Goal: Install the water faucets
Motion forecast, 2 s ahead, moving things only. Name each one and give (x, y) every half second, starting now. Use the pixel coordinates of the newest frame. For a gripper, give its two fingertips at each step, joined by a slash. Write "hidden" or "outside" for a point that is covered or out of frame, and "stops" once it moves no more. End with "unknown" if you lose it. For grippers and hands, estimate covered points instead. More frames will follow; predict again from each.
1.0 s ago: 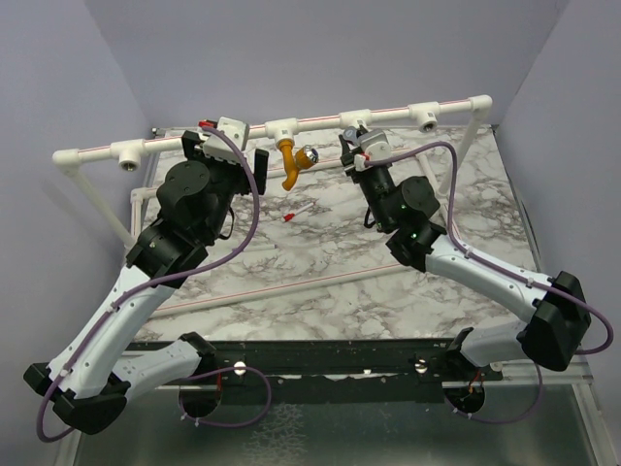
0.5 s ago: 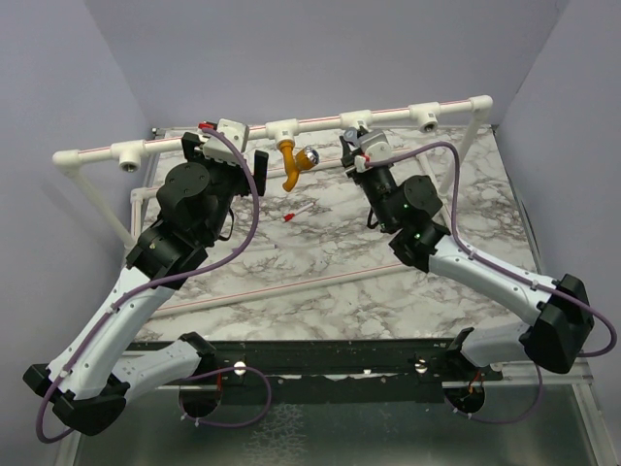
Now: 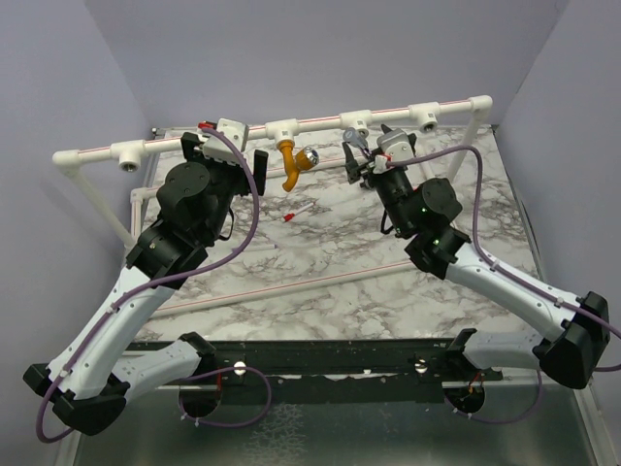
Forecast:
robot's left gripper: (217, 140)/(260, 151) (210, 133)/(254, 144) (212, 132)/(259, 146) (219, 147)/(264, 161) (224, 155)/(267, 171)
robot's right gripper: (347, 141)/(382, 124) (365, 146)/(409, 123) (402, 177)/(447, 161) (406, 223)/(445, 214) (416, 232)/(451, 230)

